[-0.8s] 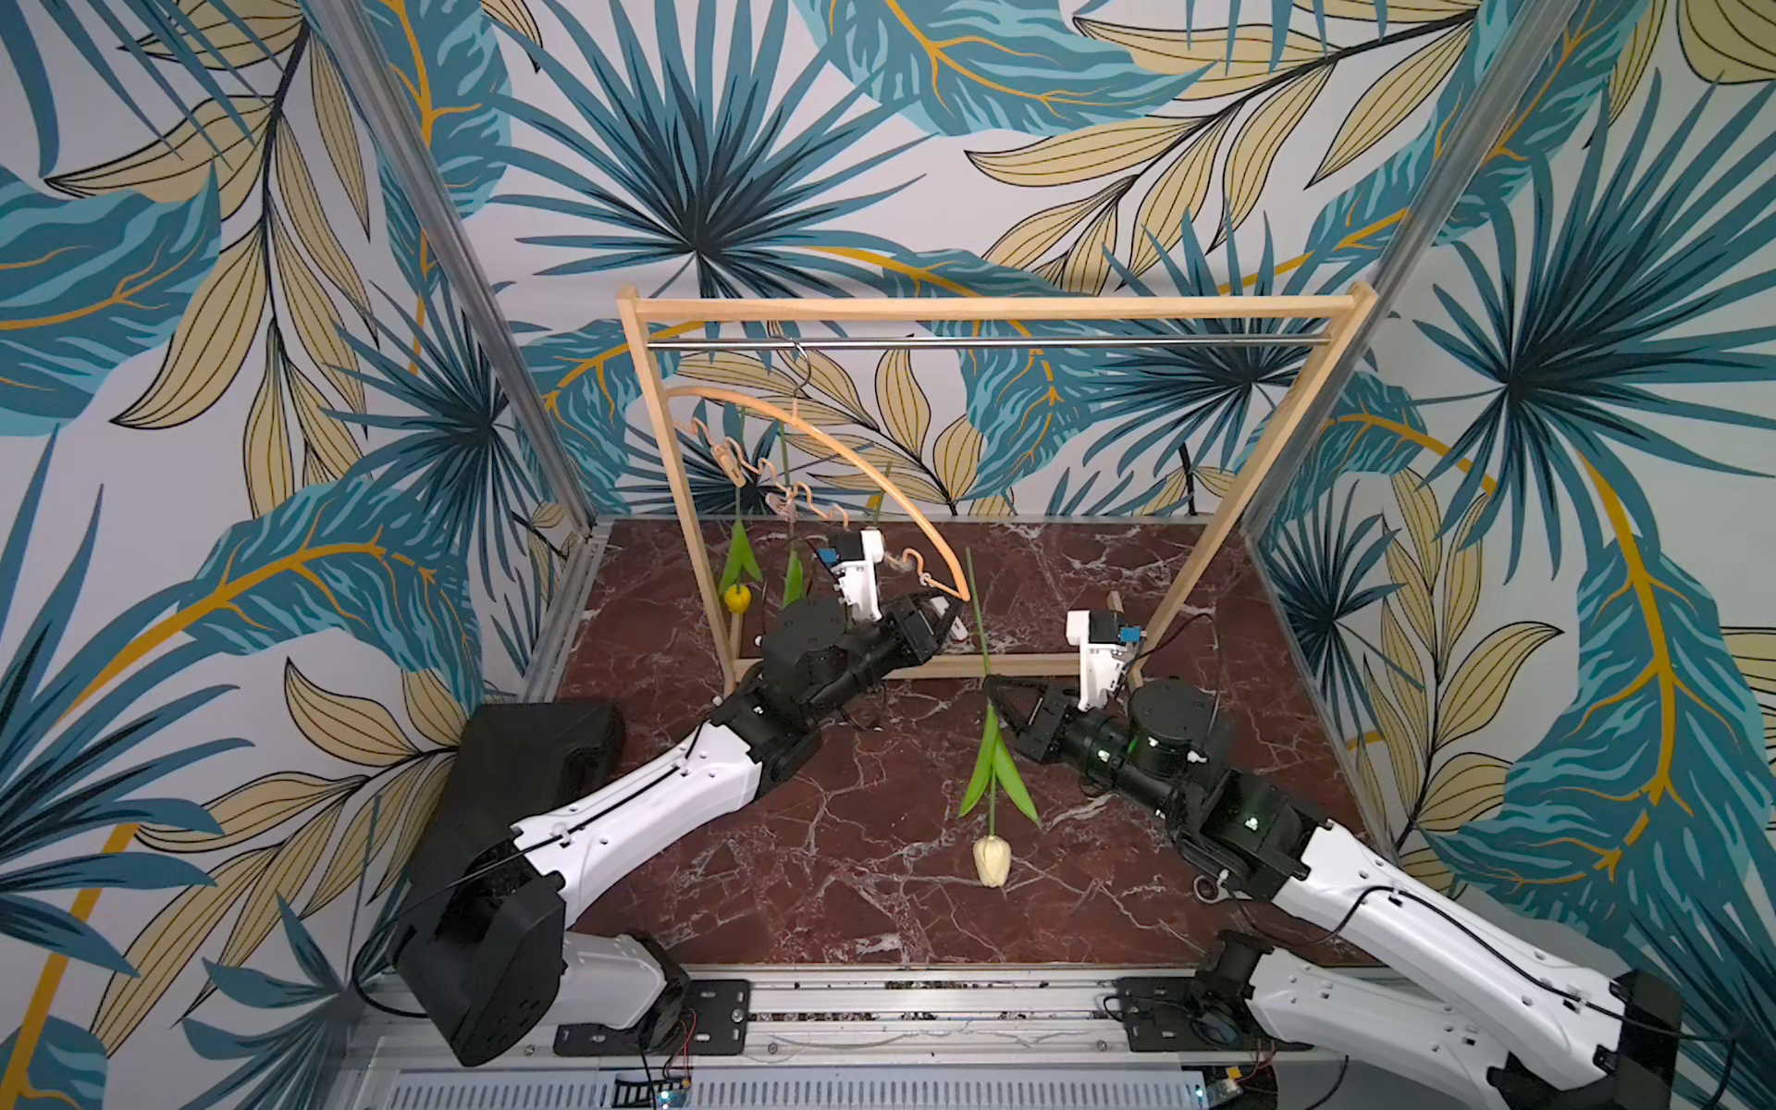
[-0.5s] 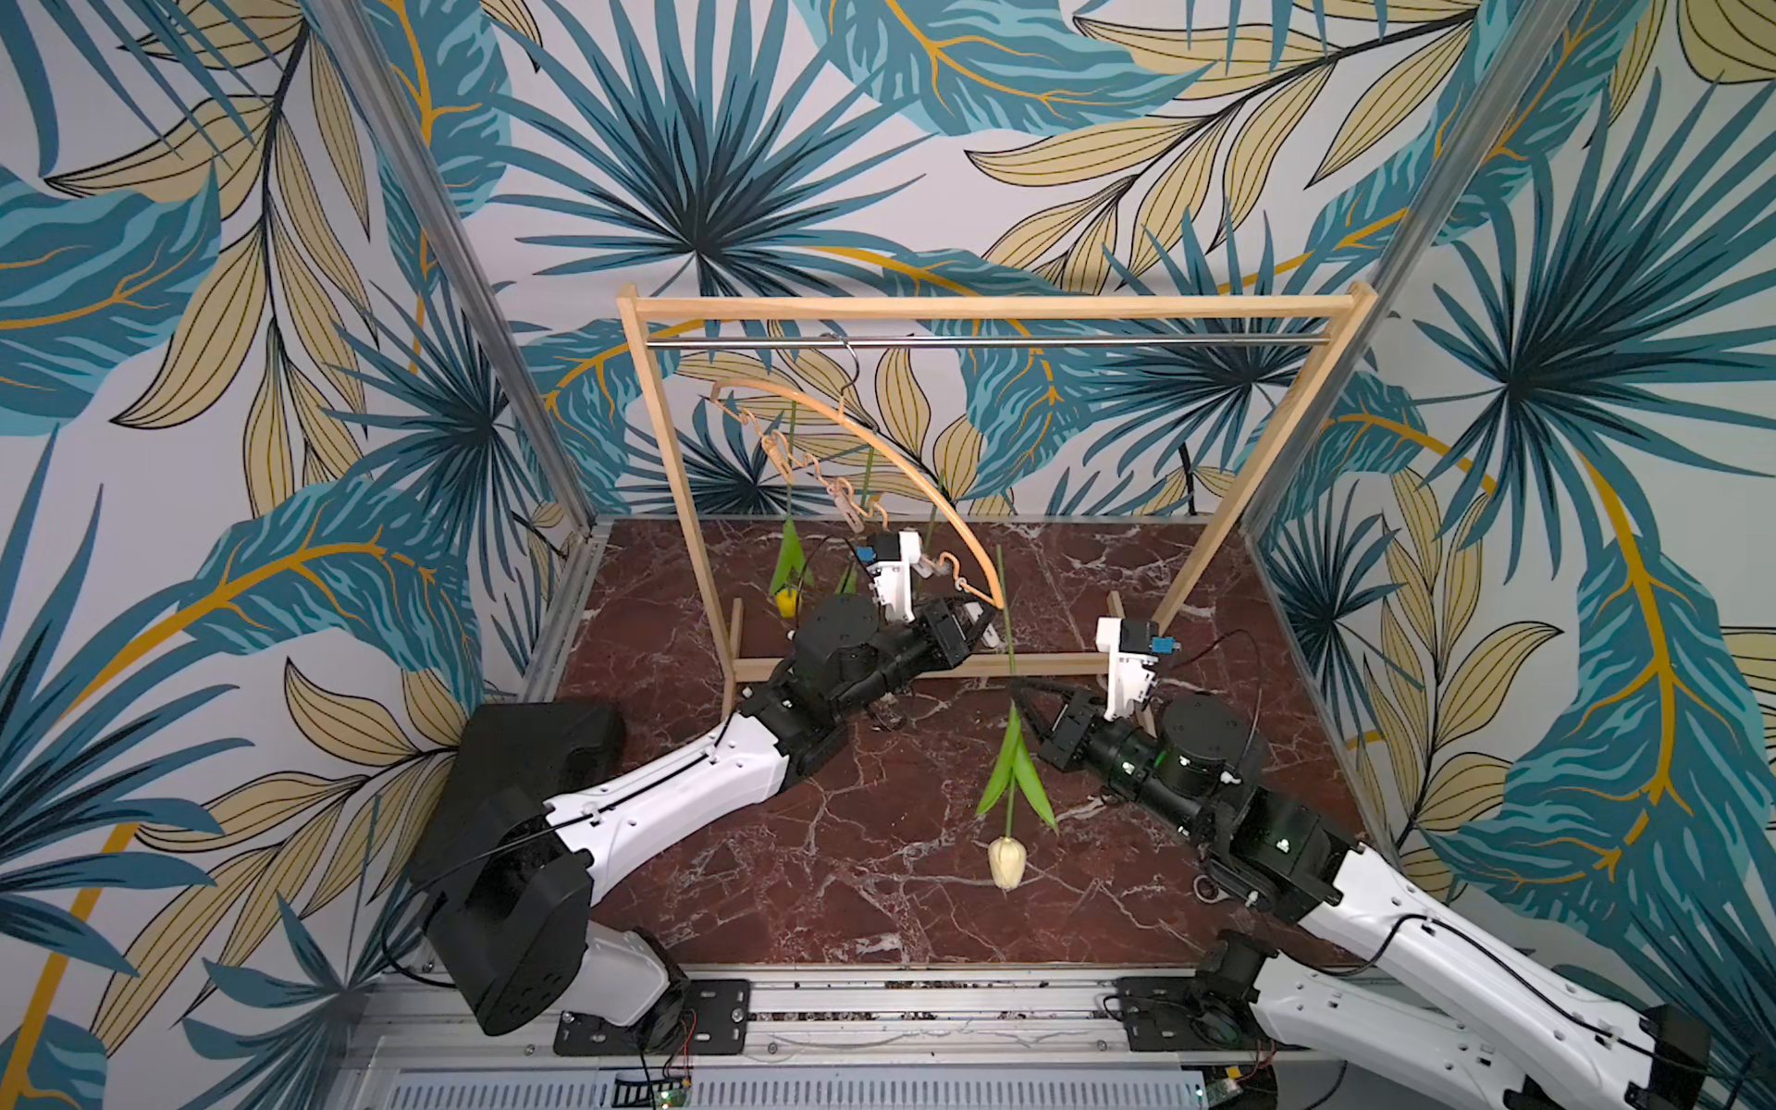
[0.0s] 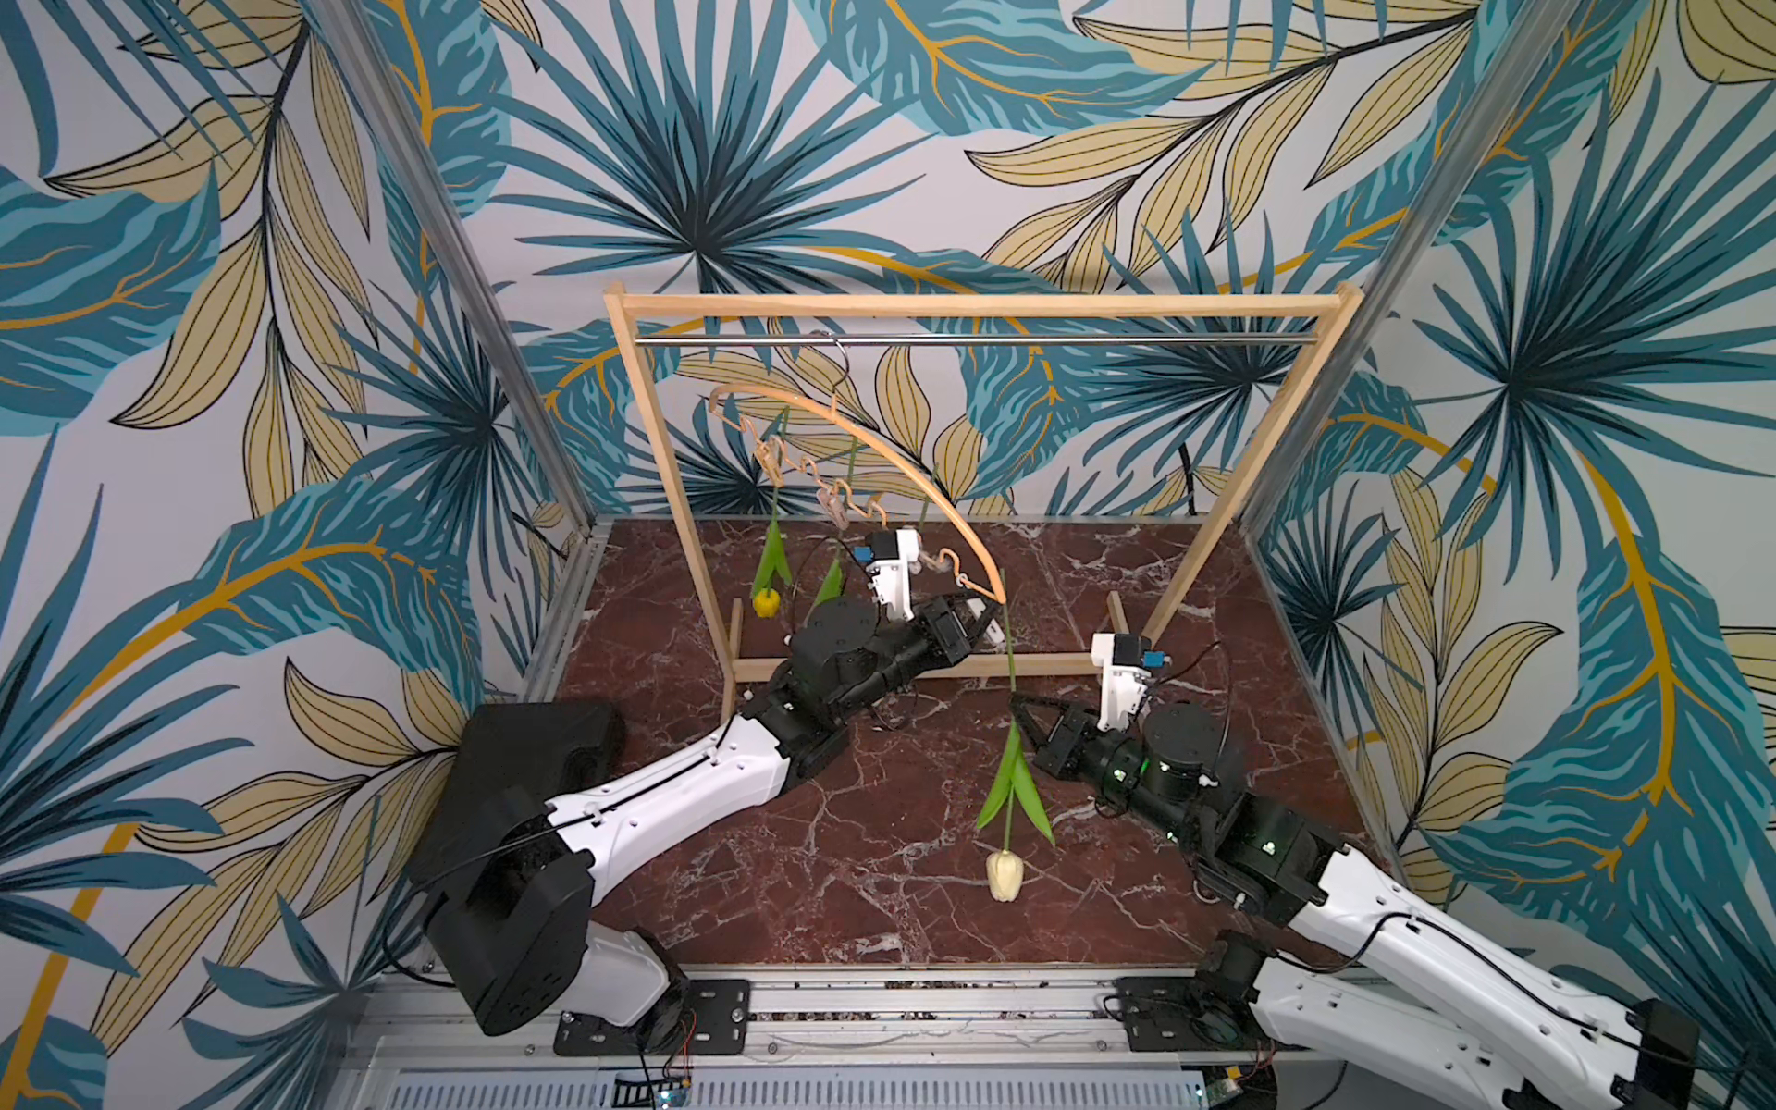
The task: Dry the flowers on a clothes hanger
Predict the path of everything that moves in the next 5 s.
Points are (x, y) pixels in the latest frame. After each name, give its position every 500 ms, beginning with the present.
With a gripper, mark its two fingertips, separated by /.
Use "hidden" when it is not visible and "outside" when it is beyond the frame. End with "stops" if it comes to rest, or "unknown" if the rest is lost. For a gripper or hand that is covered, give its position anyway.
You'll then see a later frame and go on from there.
white tulip: (1010, 780) (993, 769) (996, 760) stops
robot's left gripper: (993, 598)/(1001, 595) (994, 601)/(1001, 598) (993, 603)/(1000, 600) (994, 601)/(1001, 598) (994, 602)/(1001, 599) (995, 603)/(1002, 600) (992, 606)/(999, 602) (993, 606)/(1000, 603) (989, 617)/(1009, 608) (969, 639)/(1001, 631) (865, 659)/(913, 655)
robot's right gripper: (1011, 698)/(1011, 698) (997, 684)/(997, 684) (1004, 674)/(1004, 674) (992, 667)/(992, 667) stops

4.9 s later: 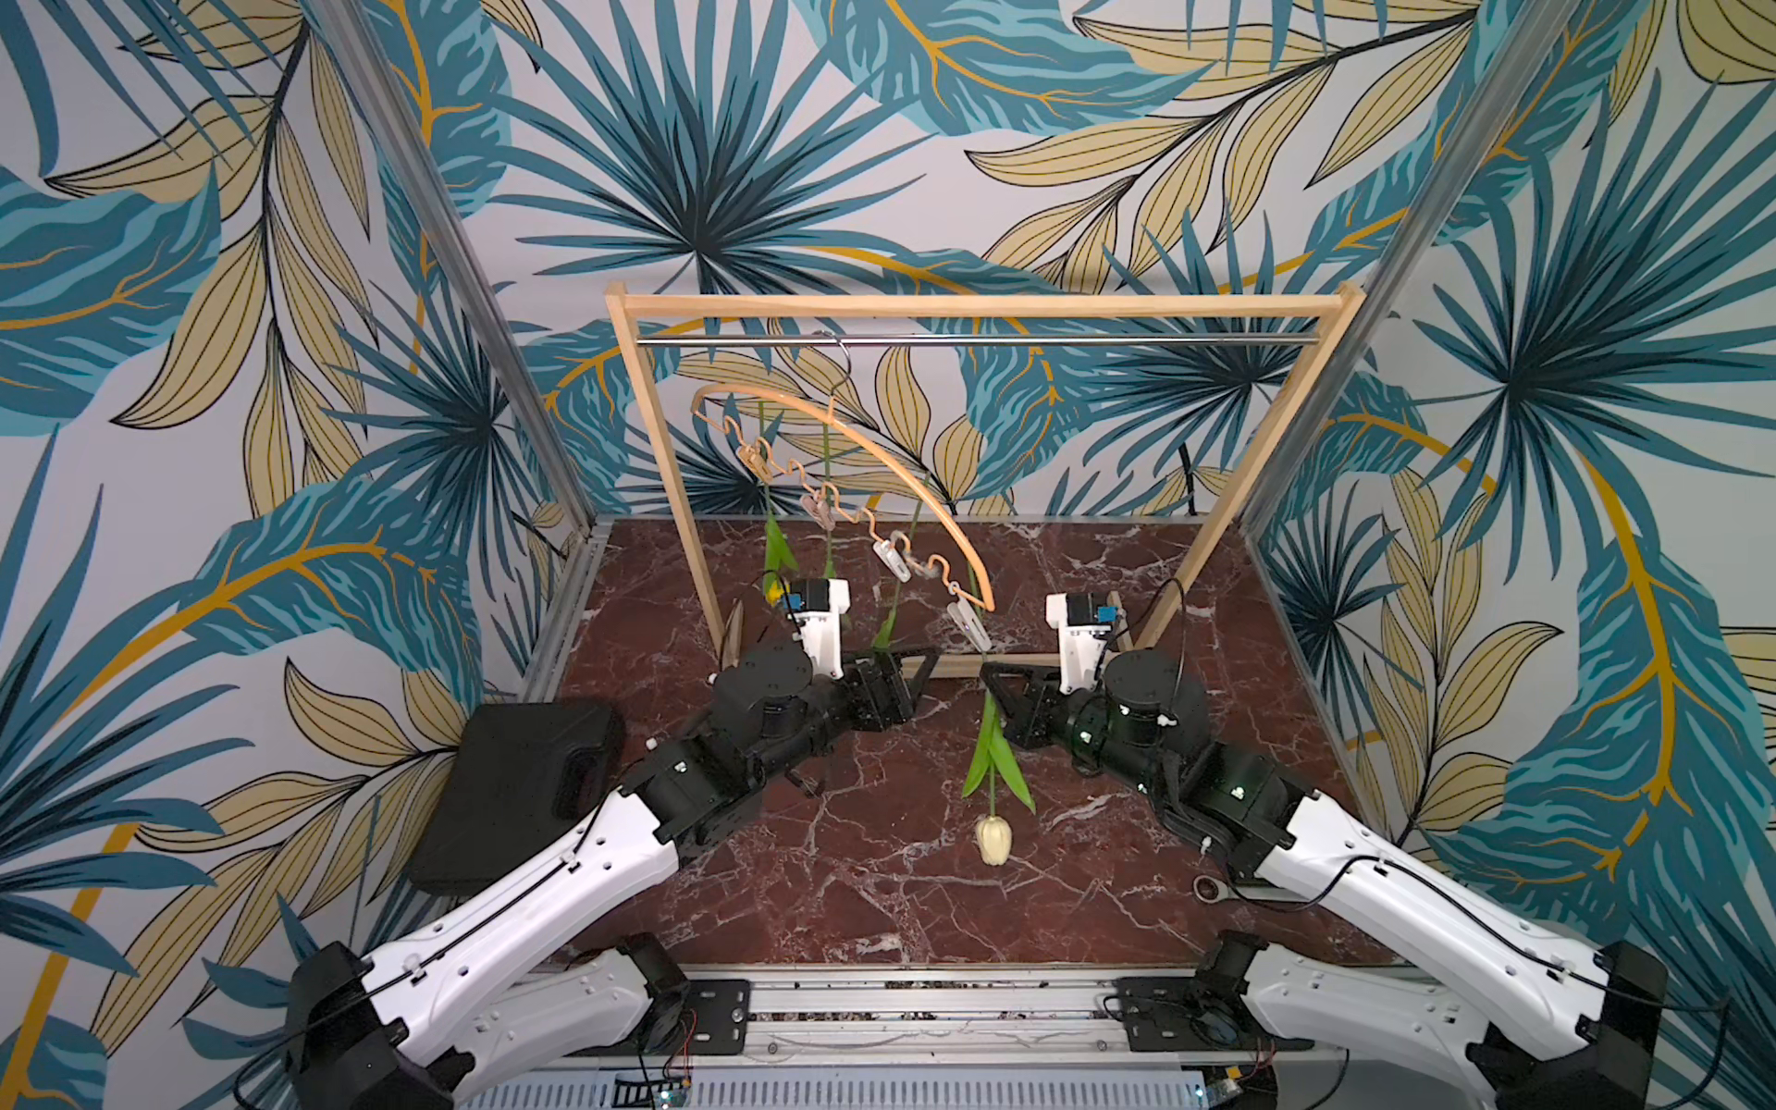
white tulip: (993, 752) (982, 750) (946, 692) (935, 686) (931, 689) (932, 710) (925, 695) (921, 705) (917, 718) (916, 713) (919, 702)
robot's left gripper: (885, 656)/(930, 652) (806, 682)/(861, 675) (773, 684)/(832, 673) (769, 682)/(828, 671) (754, 659)/(820, 654) (682, 635)/(766, 625) (612, 681)/(686, 657) (631, 672)/(703, 655) stops
robot's right gripper: (983, 668)/(984, 668) (975, 672)/(975, 672) (955, 677)/(967, 676) (971, 682)/(995, 680) (1047, 658)/(1117, 655) (1055, 650)/(1138, 649) (1147, 649)/(1224, 677) (1157, 667)/(1228, 689) (1125, 658)/(1191, 668) stops

